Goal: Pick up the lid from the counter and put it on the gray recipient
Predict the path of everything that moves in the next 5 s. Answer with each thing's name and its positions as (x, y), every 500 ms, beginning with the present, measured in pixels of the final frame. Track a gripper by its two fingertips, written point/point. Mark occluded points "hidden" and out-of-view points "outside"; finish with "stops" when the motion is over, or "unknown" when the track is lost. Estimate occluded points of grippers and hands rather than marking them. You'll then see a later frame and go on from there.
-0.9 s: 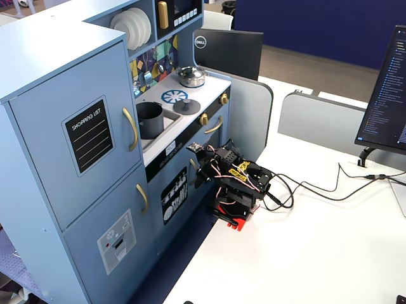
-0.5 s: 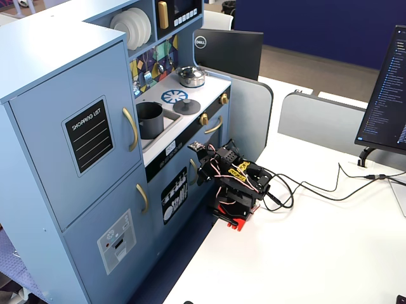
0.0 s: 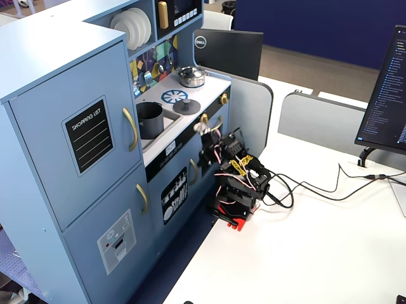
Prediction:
gray round lid: (187, 106) (187, 106) (187, 106) (187, 106) (187, 106) (187, 106) (189, 105) (175, 96) (159, 90) (150, 104) (150, 107)
black robot gripper: (202, 177)/(203, 175) (191, 116)/(193, 114) (187, 112)/(192, 109) (184, 109)/(191, 103) (181, 106)/(190, 101) (181, 105)/(189, 101) (185, 103)/(190, 100) (172, 94)/(176, 91) (155, 88)/(159, 84) (147, 103)/(151, 98) (145, 106)/(150, 101)

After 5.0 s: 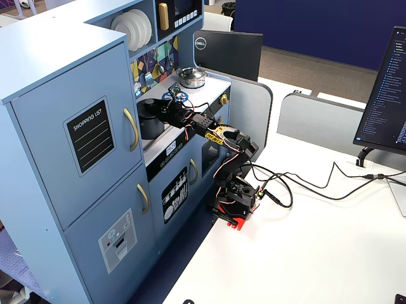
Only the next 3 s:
black robot gripper: (145, 106)/(150, 101) (142, 108)/(148, 103) (141, 109)/(149, 103) (139, 114)/(151, 106) (173, 127)/(180, 121) (190, 169)/(193, 167) (196, 187)/(198, 186)

